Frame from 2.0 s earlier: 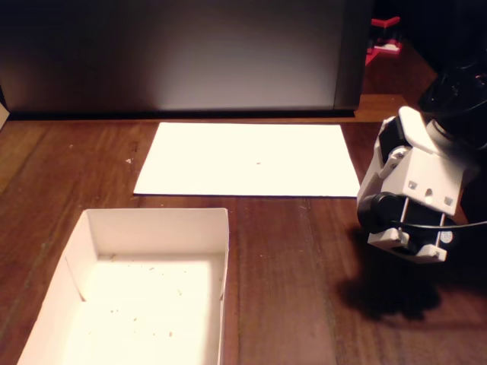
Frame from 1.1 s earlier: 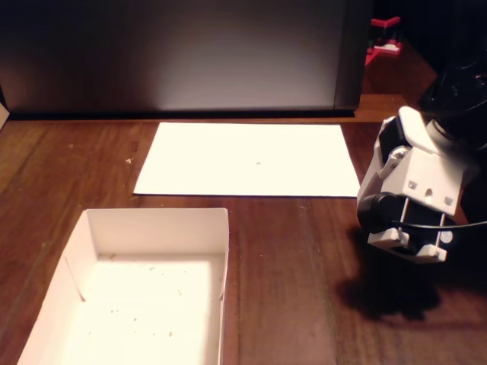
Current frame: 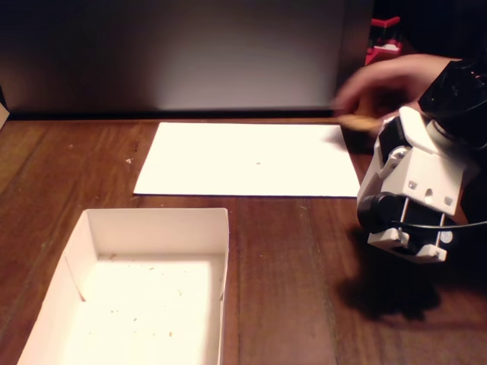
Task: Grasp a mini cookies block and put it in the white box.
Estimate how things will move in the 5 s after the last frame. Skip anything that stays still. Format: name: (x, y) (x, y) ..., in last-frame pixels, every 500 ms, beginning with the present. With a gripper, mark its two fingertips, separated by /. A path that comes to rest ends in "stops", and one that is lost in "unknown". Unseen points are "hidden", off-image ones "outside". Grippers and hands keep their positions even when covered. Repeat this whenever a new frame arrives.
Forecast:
round brown mini cookie: (358, 122) (303, 144) stops
gripper: (369, 237)/(369, 237) (369, 237)/(369, 237) (369, 237)/(369, 237) (369, 237)/(369, 237) (369, 237)/(369, 237) (369, 237)/(369, 237) (369, 237)/(369, 237) (356, 231)/(356, 231) (349, 229)/(349, 229) (332, 206)/(329, 203) (316, 144)/(311, 138)

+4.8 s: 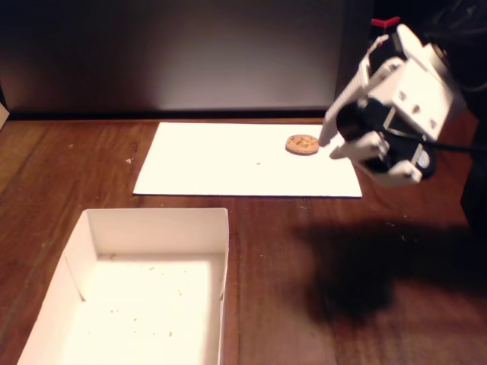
gripper: (319, 154)/(316, 150) (308, 112)/(302, 106) (312, 79)/(303, 70) (325, 91)/(317, 85) (323, 120)/(287, 101) (324, 137)/(286, 120) (313, 147)/(274, 129) (317, 153)/(280, 135) (316, 160)/(279, 143) (321, 168)/(284, 152) (321, 168)/(284, 152)

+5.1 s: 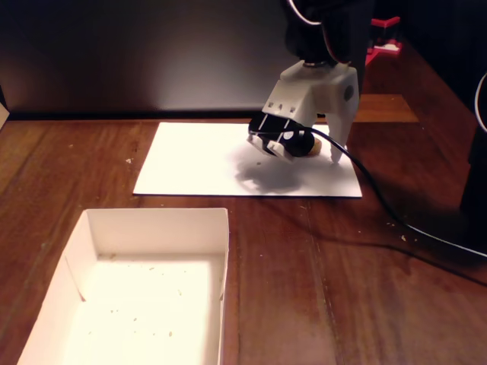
round brown mini cookie: (305, 146) (308, 148) (307, 148) (309, 149) (311, 151) (310, 151) (310, 151) (307, 136) (301, 113) (287, 62) (258, 15)
gripper: (321, 167)/(285, 152) (321, 168)/(288, 154) (323, 171)/(288, 157) (323, 171)/(294, 160) (320, 171)/(295, 160) (320, 171)/(298, 162) (316, 170)/(295, 161) (316, 169)/(294, 159) (307, 137)/(282, 125) (290, 83)/(264, 69) (262, 37)/(231, 15)

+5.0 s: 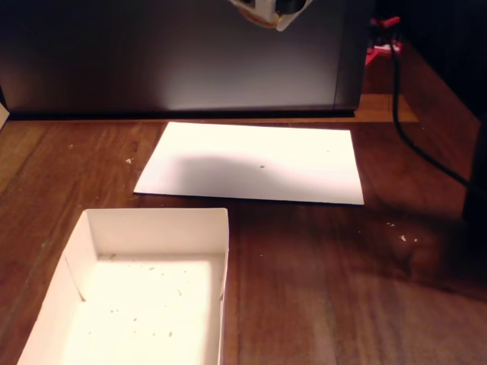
round brown mini cookie: (258, 15) (243, 13) (221, 64) (196, 129) (172, 194) (148, 255) (138, 240) (157, 277) stops
gripper: (262, 37)/(231, 15) (247, 36)/(206, 8) (260, 76)/(206, 43) (223, 165)/(163, 143) (193, 233)/(138, 217) (172, 289)/(119, 277) (160, 268)/(109, 253) (165, 261)/(72, 236) (180, 262)/(179, 262) (160, 194)/(160, 194) (210, 70)/(210, 70)

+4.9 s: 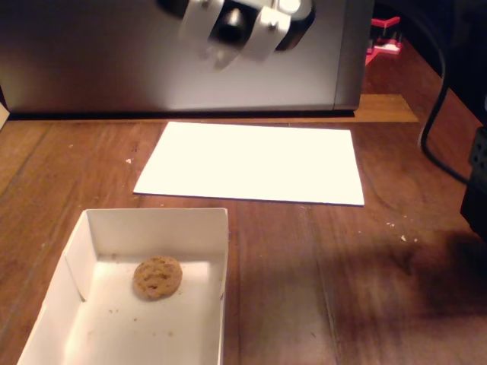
gripper: (197, 85)/(196, 84) (246, 15)/(246, 15) (294, 51)/(294, 51) (299, 128)/(299, 128) (313, 176)/(312, 176) (326, 204)/(326, 204) (336, 225)/(336, 225) (332, 219)/(332, 219) (343, 226)/(343, 226) (352, 230)/(352, 230) (352, 230)/(352, 230)

